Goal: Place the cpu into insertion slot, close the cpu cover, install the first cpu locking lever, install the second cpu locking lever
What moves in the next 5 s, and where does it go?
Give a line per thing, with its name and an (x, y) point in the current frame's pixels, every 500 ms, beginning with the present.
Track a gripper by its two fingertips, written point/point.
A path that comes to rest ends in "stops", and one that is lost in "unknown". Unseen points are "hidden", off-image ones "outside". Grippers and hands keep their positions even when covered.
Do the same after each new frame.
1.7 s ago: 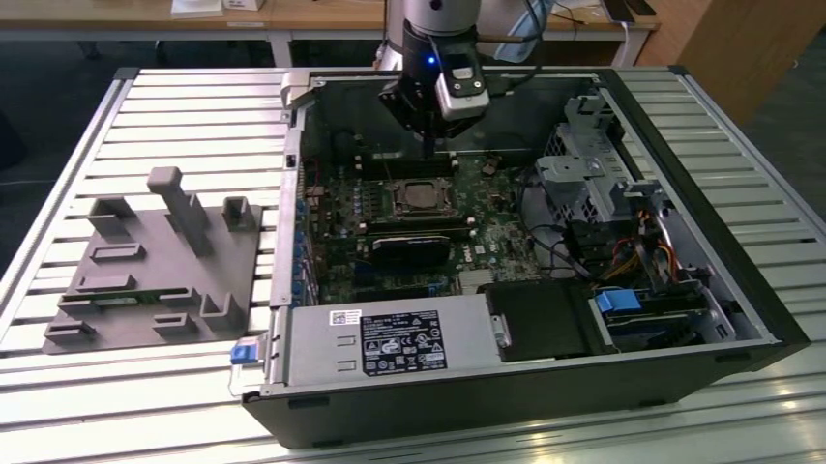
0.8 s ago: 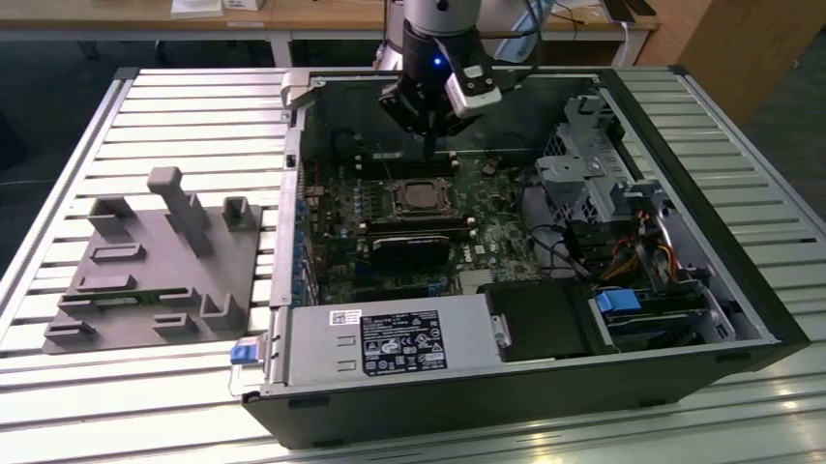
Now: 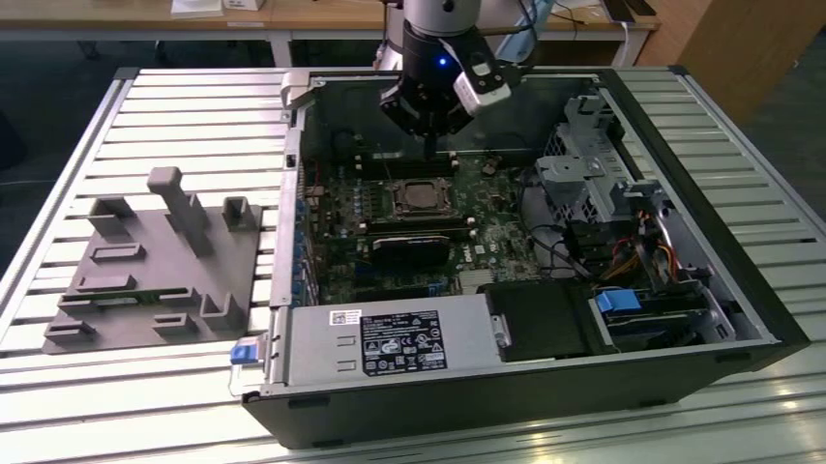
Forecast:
gripper: (427, 164)/(427, 164) (427, 164)/(426, 164) (418, 164)/(418, 165) (409, 166)/(408, 166) (401, 167)/(401, 167) (395, 169)/(394, 169) (390, 169)/(390, 169) (387, 170)/(387, 170) (384, 170)/(383, 170) (379, 171)/(379, 171) (377, 171)/(376, 171)

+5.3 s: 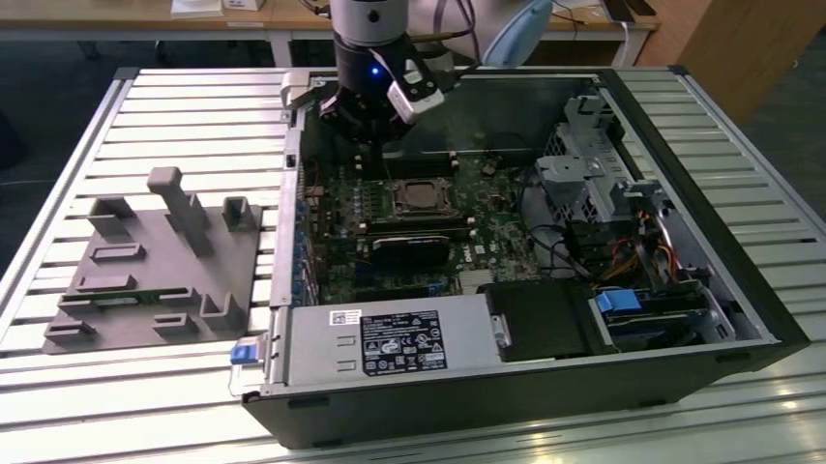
metal cpu locking lever: (388, 171) (388, 171) (388, 171) (388, 171) (388, 171) (392, 171) (397, 171) (402, 170) (408, 170) stops
gripper: (376, 171)/(375, 171) (375, 169)/(375, 169) (374, 168)/(373, 168) (373, 166)/(372, 166) (373, 164)/(372, 165) (375, 164)/(374, 164) (380, 163)/(379, 163) (387, 163)/(387, 163) (396, 162)/(396, 162) stops

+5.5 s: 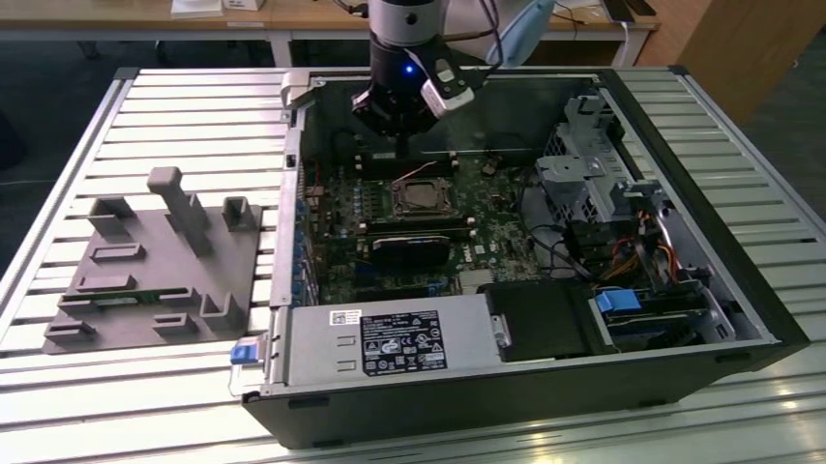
gripper: (401, 161)/(400, 161) (407, 162)/(407, 162) (411, 165)/(410, 165) (412, 167)/(411, 167) (414, 168)/(413, 168) (415, 169)/(414, 169) (416, 170)/(416, 170) (418, 171)/(418, 171) stops

